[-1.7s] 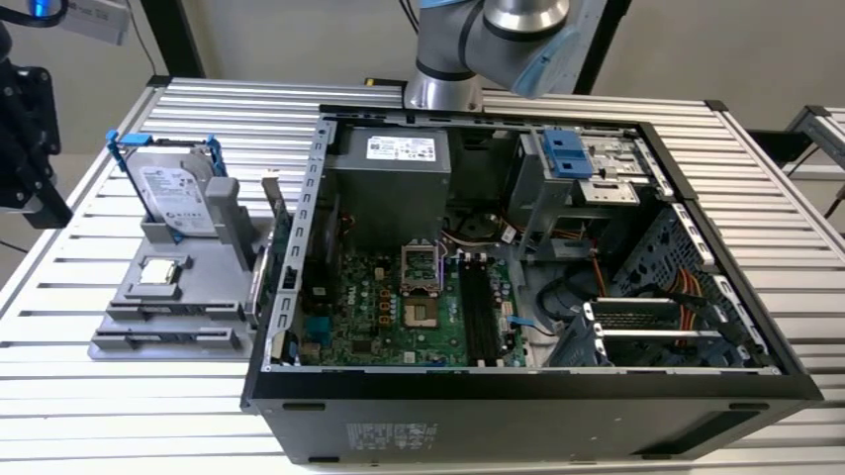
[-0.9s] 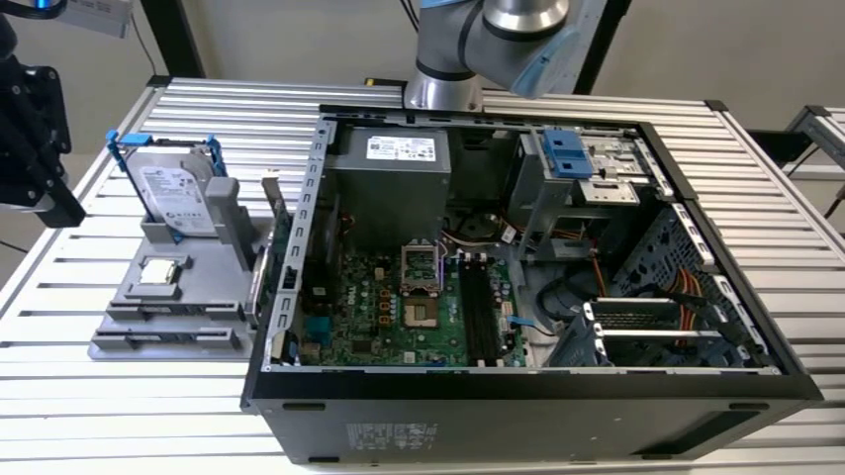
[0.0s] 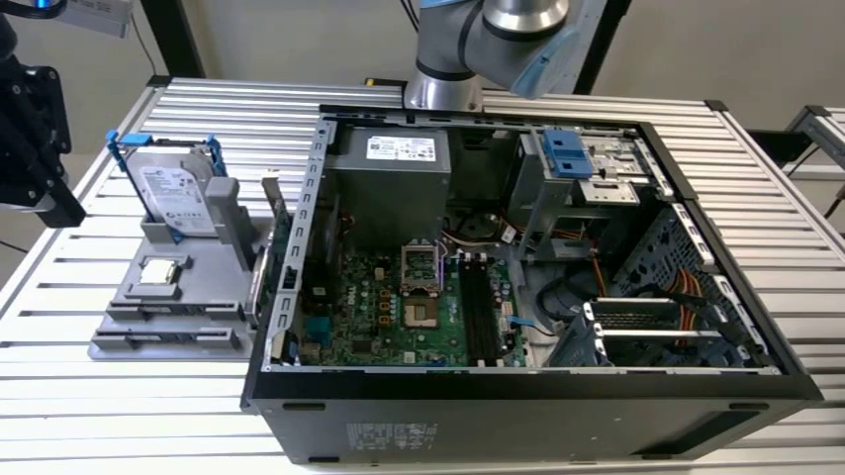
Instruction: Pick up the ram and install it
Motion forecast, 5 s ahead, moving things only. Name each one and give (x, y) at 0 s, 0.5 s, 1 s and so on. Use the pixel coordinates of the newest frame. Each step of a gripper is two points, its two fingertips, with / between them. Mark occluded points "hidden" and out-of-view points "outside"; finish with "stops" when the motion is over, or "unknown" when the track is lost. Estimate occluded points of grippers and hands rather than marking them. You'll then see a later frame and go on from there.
gripper: (68, 219)/(68, 219) (68, 219)/(68, 219) (80, 168)/(34, 252) (80, 168)/(34, 252) (80, 168)/(34, 252) (82, 168)/(33, 252) (86, 169)/(30, 253) stops

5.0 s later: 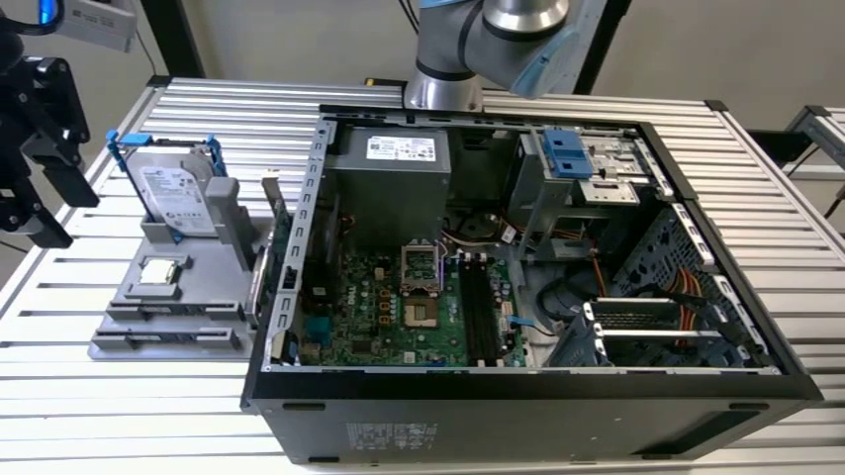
gripper: (90, 172)/(32, 256) (91, 174)/(34, 258) (92, 176)/(35, 259) (94, 177)/(37, 261) (95, 179)/(39, 262) (96, 181)/(41, 263) (98, 182)/(43, 265) stops

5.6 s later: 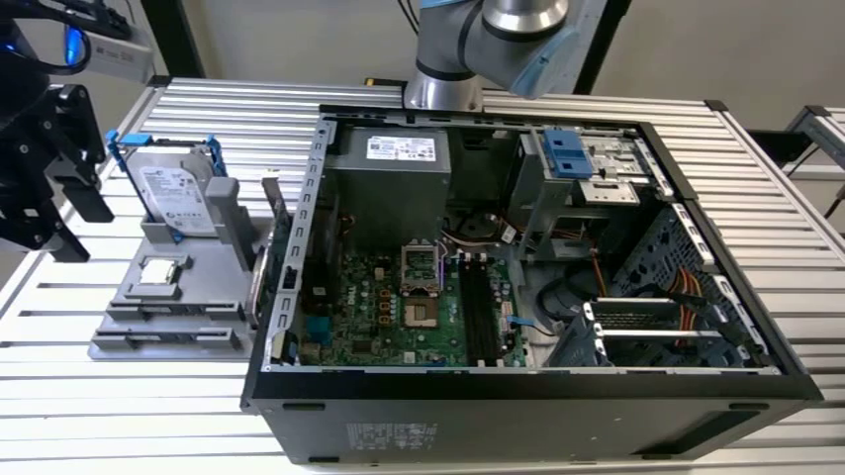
gripper: (104, 190)/(52, 271) (108, 190)/(57, 271) (108, 190)/(57, 271) (111, 192)/(61, 272) (115, 192)/(67, 273) (117, 194)/(69, 275) (118, 195)/(70, 275) (119, 198)/(72, 278) (121, 200)/(75, 280) stops

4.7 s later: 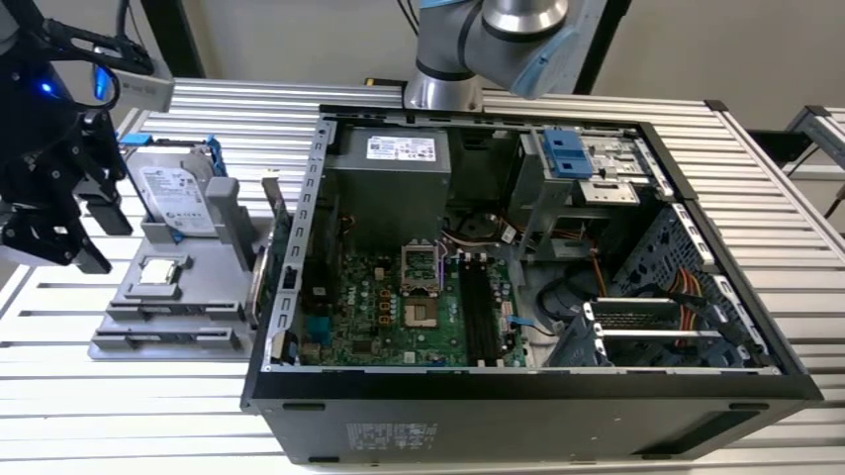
gripper: (123, 204)/(78, 284) (125, 206)/(80, 286) (125, 208)/(81, 287) (126, 208)/(81, 287) (126, 208)/(81, 287) (127, 210)/(83, 289) (128, 212)/(84, 291) (129, 214)/(86, 293) (131, 216)/(88, 295) stops

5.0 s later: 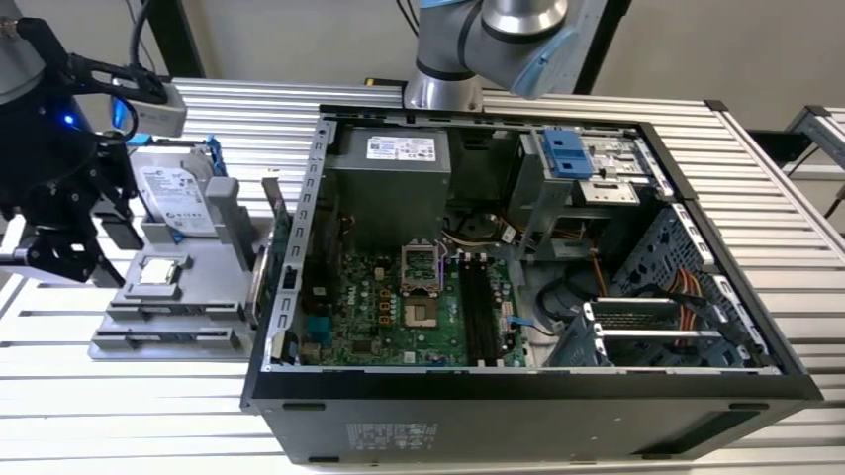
gripper: (134, 220)/(93, 298) (136, 221)/(95, 300) (137, 223)/(96, 301) (138, 224)/(97, 303) (139, 226)/(99, 304) (140, 228)/(100, 306) (140, 229)/(101, 307) stops

